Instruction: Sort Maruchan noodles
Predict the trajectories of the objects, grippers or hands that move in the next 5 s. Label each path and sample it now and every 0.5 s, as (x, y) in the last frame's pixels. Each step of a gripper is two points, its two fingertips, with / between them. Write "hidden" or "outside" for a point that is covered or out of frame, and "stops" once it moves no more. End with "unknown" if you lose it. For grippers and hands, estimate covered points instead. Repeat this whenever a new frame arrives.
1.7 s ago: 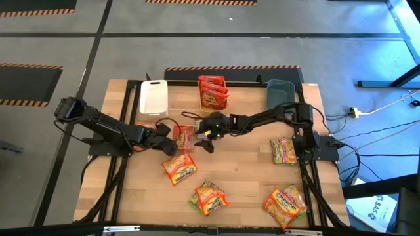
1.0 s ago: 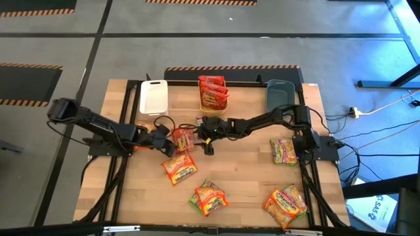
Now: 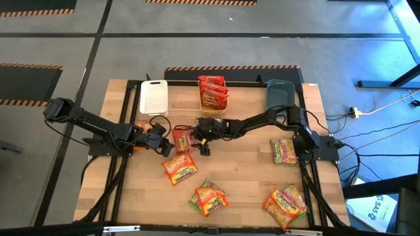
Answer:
robot's left gripper: (169, 141)/(175, 146) (168, 141)/(175, 144) (171, 141)/(178, 143) (176, 139)/(183, 143) (176, 139)/(183, 143) (177, 140)/(184, 144) (176, 138)/(181, 144) (172, 139)/(178, 146) (171, 136)/(176, 144) stops
robot's right gripper: (192, 146)/(191, 136) (191, 146)/(191, 136) (190, 145)/(190, 135) (189, 146)/(189, 136) (187, 146)/(187, 137) (187, 147)/(186, 137) (190, 144)/(189, 134) (200, 148)/(203, 141) (196, 148)/(201, 145) (192, 146)/(199, 142) (185, 151)/(191, 146)

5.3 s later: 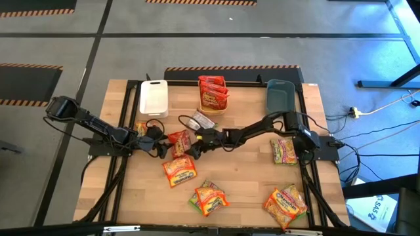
red noodle packet: (180, 144) (184, 145) (184, 146) (183, 147) (183, 148) (182, 149) (182, 149) (183, 148) (197, 137) (211, 125) (221, 117)
robot's left gripper: (170, 137)/(174, 144) (171, 139)/(175, 147) (171, 142)/(174, 150) (171, 140)/(175, 148) (171, 139)/(176, 146) (173, 138)/(177, 146) (173, 138)/(177, 145) (173, 136)/(177, 143) (175, 132)/(178, 139) (174, 131)/(178, 137) (184, 123)/(186, 131)
robot's right gripper: (184, 153)/(190, 147) (187, 151)/(193, 145) (192, 150)/(199, 144) (186, 152)/(191, 148) (181, 155)/(184, 149) (182, 152)/(185, 148) (182, 153)/(185, 149) (185, 154)/(187, 150) (196, 145)/(197, 142) (215, 132)/(216, 128) (225, 125)/(225, 121)

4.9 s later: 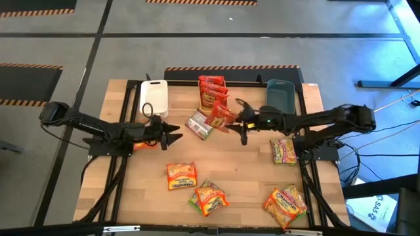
red noodle packet: (221, 117) (219, 121) (219, 123) (218, 118) (216, 110) (214, 101) (212, 99) (212, 101) stops
robot's left gripper: (180, 127)/(183, 134) (203, 115)/(204, 125) (218, 122)/(218, 132) (218, 120)/(217, 125) (208, 99)/(208, 104) (212, 96)/(211, 102) (211, 103)/(211, 108) (210, 101)/(210, 110) (210, 97)/(210, 106) (216, 93)/(216, 102) (216, 96)/(217, 103)
robot's right gripper: (225, 126)/(225, 121) (222, 130)/(222, 125) (221, 131)/(220, 127) (221, 128)/(221, 121) (234, 124)/(237, 114) (235, 126)/(238, 116) (235, 125)/(237, 116) (232, 125)/(235, 115) (229, 124)/(232, 114) stops

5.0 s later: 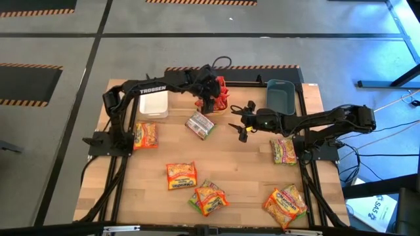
orange noodle packet: (181, 176) (181, 176) (181, 176) (181, 176) (181, 176) (181, 176) (182, 175) (183, 173) (186, 170) (186, 162) (186, 162)
robot's left gripper: (216, 96)/(217, 103) (217, 100)/(217, 100) (218, 101)/(218, 102) (221, 104)/(221, 104) (223, 102)/(223, 102) (212, 139)/(212, 139) (196, 163)/(196, 164) (173, 165)/(173, 165) (171, 171)/(171, 171) (175, 176)/(175, 176) (176, 171)/(176, 171)
robot's right gripper: (228, 123)/(231, 113) (228, 123)/(231, 113) (228, 123)/(231, 113) (228, 124)/(231, 114) (227, 129)/(229, 120) (225, 153)/(226, 143) (212, 168)/(212, 159) (192, 184)/(192, 174) (189, 171)/(190, 161) (202, 158)/(203, 147) (200, 164)/(203, 158)

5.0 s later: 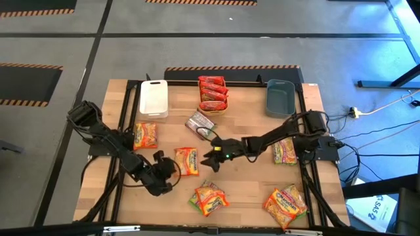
orange noodle packet: (186, 162) (187, 162) (188, 162) (185, 163) (183, 165) (185, 166) (188, 161) (196, 140) (202, 145) (193, 155) (191, 153)
robot's left gripper: (176, 171)/(176, 171) (174, 167)/(174, 167) (176, 166)/(176, 166) (179, 166)/(179, 166) (179, 169)/(179, 170) (181, 171)/(181, 171) (182, 170)/(182, 171) (187, 160)/(188, 163) (188, 140)/(190, 148) (193, 142)/(193, 150) (194, 147)/(193, 154)
robot's right gripper: (200, 164)/(203, 158) (194, 166)/(199, 162) (194, 165)/(200, 160) (188, 168)/(192, 163) (180, 170)/(183, 163) (184, 168)/(186, 162) (186, 162)/(187, 161) (198, 141)/(197, 139) (205, 151)/(205, 149) (198, 155)/(197, 153) (197, 150)/(196, 149)

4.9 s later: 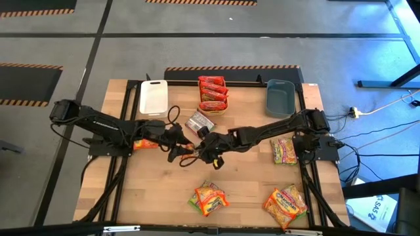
orange noodle packet: (191, 153) (190, 152) (190, 150) (182, 130) (168, 101) (156, 95) (155, 97) (159, 96) (164, 94) (173, 102) (180, 112)
robot's left gripper: (194, 146)/(193, 153) (194, 148)/(193, 151) (192, 147)/(192, 147) (182, 126)/(182, 126) (165, 95)/(165, 96) (155, 89)/(155, 90) (156, 91)/(156, 91) (159, 89)/(160, 90) (165, 90)/(165, 90) (170, 95)/(170, 96) (176, 109)/(176, 110)
robot's right gripper: (197, 151)/(196, 149) (196, 150)/(195, 149) (201, 152)/(199, 143) (221, 151)/(220, 142) (227, 152)/(226, 143) (226, 151)/(225, 143) (228, 152)/(227, 144) (229, 153)/(228, 145) (227, 153)/(226, 145) (216, 137)/(217, 128) (206, 125)/(207, 116)

